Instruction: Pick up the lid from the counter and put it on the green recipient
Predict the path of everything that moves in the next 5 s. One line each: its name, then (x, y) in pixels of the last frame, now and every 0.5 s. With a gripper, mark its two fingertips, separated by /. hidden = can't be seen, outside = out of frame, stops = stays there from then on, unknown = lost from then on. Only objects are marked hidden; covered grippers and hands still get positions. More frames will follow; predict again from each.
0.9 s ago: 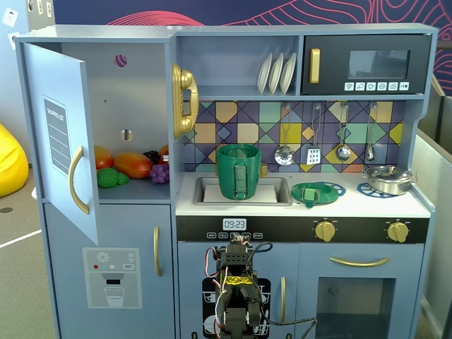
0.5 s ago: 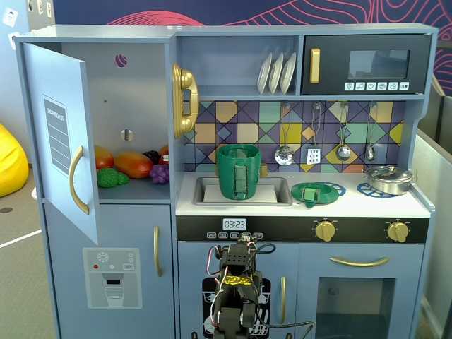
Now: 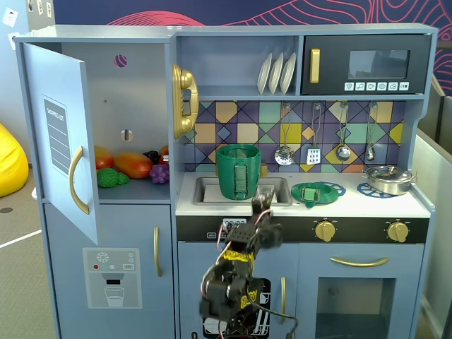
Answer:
green lid: (315, 194) (315, 194) (315, 194) (315, 194) (316, 194) (316, 175) (302, 158) (266, 140) (247, 138) (241, 144) (240, 147)
black robot gripper: (264, 218)/(273, 218) (280, 204)/(292, 205) (296, 191)/(311, 192) (302, 193)/(319, 194) (304, 196)/(317, 196) (304, 178)/(317, 180) (291, 161)/(303, 162) (258, 143)/(271, 144) (242, 139)/(254, 140) (237, 145)/(250, 145) (236, 148)/(249, 148)

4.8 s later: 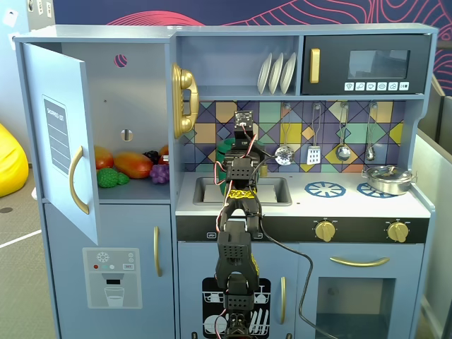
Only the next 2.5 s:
black robot gripper: (237, 148)/(249, 148) (235, 148)/(250, 149) (233, 148)/(250, 149) (234, 174)/(250, 174) (240, 237)/(251, 237) (246, 251)/(251, 251)

